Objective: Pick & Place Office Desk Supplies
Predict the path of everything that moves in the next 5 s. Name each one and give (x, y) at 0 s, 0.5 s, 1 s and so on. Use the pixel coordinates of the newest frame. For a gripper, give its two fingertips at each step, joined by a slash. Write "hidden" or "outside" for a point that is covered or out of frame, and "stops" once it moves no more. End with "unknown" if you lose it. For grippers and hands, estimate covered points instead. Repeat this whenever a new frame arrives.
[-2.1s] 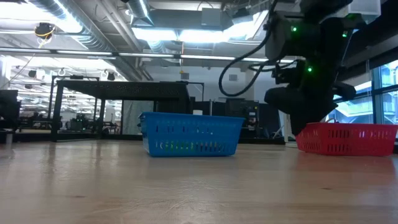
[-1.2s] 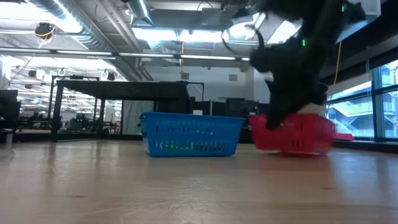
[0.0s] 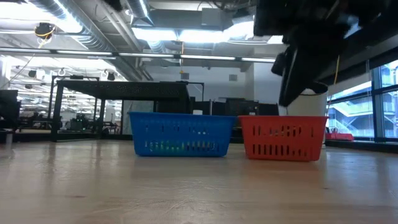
blue plastic basket: (182, 134) (182, 134) (188, 134) (187, 134) (175, 134) (139, 131) (93, 129) (96, 132) (99, 132) stops
robot's left gripper: (122, 12)/(120, 8) (129, 82)/(113, 90) (131, 120)/(118, 125) (143, 108)/(131, 113) (137, 128)/(126, 132) (111, 128)/(110, 129) (86, 123)/(83, 123) (116, 106)/(106, 107) (123, 62)/(113, 61) (111, 45)/(100, 47) (120, 18)/(113, 17)
robot's right gripper: (287, 101)/(282, 107) (284, 54)/(278, 62) (289, 57)/(284, 62) (288, 57)/(283, 62) (289, 56)/(284, 62) (289, 56)/(284, 62) (288, 56)/(284, 62) (308, 48)/(302, 56) (362, 33)/(345, 45) outside/(344, 13) (370, 41)/(352, 55)

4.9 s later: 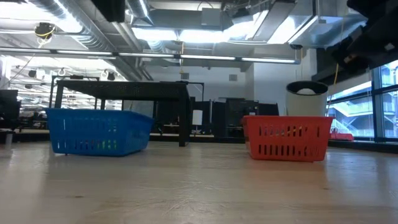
blue plastic basket: (99, 132) (99, 132) (99, 132) (99, 132) (96, 133) (124, 104) (186, 33) (144, 48) (119, 40) (110, 52) (100, 64)
robot's left gripper: (120, 24)/(113, 23) (109, 26)/(106, 23) (95, 76)/(83, 69) (80, 119)/(59, 122) (72, 133)/(65, 135) (83, 110)/(83, 110) (163, 36)/(163, 36) (129, 45)/(129, 45) (103, 40)/(103, 40) (88, 65)/(88, 65) (87, 67)/(86, 67)
robot's right gripper: (369, 34)/(351, 49) (370, 42)/(352, 56) stops

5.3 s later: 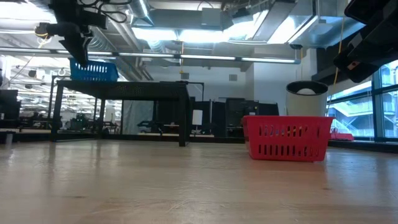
robot's left gripper: (86, 67)/(85, 68) (88, 66)/(86, 67) (93, 58)/(91, 60) (139, 26)/(140, 23) (211, 42)/(210, 36) (232, 74)/(233, 73) (233, 58)/(236, 52) (232, 57)/(233, 52) (225, 53)/(227, 50) (203, 28)/(204, 25) (194, 16)/(193, 8)
robot's right gripper: (369, 42)/(352, 57) (369, 42)/(352, 57) (369, 42)/(352, 57) (369, 42)/(352, 57) (369, 42)/(352, 57) (369, 42)/(352, 57) (353, 46)/(340, 59) (297, 31)/(295, 42) (288, 44)/(286, 55) (298, 95)/(291, 100) (285, 132)/(277, 129)

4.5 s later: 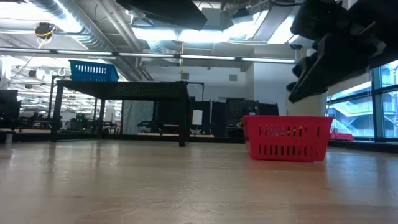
red plastic basket: (287, 138) (285, 138) (282, 138) (246, 136) (211, 135) (175, 134) stops
robot's left gripper: (203, 28)/(204, 25) (194, 16)/(193, 8) (186, 10)/(183, 2) outside outside outside outside outside outside outside outside
robot's right gripper: (298, 95)/(291, 100) (285, 132)/(277, 129) (286, 144)/(283, 143) (245, 114)/(245, 115) (172, 124)/(172, 124) (169, 128)/(172, 129) (215, 61)/(212, 68) (359, 64)/(342, 75) outside outside outside

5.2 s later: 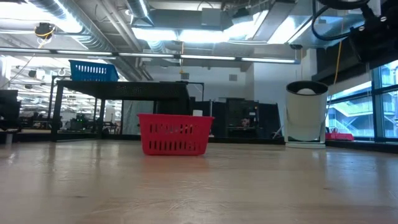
green plastic basket: hidden (396, 128) (374, 138) (276, 128) (251, 137) stops
robot's left gripper: outside outside outside outside outside outside outside outside outside (160, 9)/outside (163, 13)/(163, 3)
robot's right gripper: outside outside (391, 133)/(388, 133) (265, 112)/(263, 113) (245, 129)/(244, 128) (247, 102)/(247, 103) (284, 29)/(282, 32) (330, 28)/(325, 31) (329, 48)/(325, 51) (334, 58)/(329, 60) (335, 68)/(331, 71)

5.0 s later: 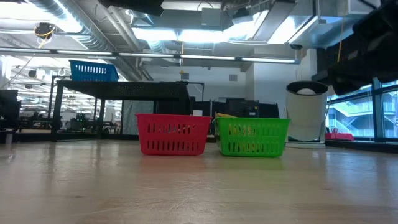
red plastic basket: (173, 134) (173, 134) (173, 134) (173, 134) (175, 132) (172, 111) (165, 78) (158, 45) (152, 50) (146, 63) (143, 72)
green plastic basket: (252, 137) (252, 137) (252, 137) (252, 137) (252, 137) (255, 137) (260, 137) (266, 137) stops
robot's left gripper: (163, 13)/(163, 3) (169, 43)/(174, 38) (177, 97)/(179, 99) (176, 132)/(178, 137) (176, 137)/(176, 137) (201, 92)/(201, 92) (208, 41)/(208, 41) (163, 40)/(163, 40) (154, 60)/(154, 60) (149, 71)/(149, 71) (140, 75)/(140, 76)
robot's right gripper: (335, 68)/(331, 71) (322, 78)/(320, 81) (325, 80)/(322, 82) (321, 80)/(319, 82) (315, 82)/(313, 83) stops

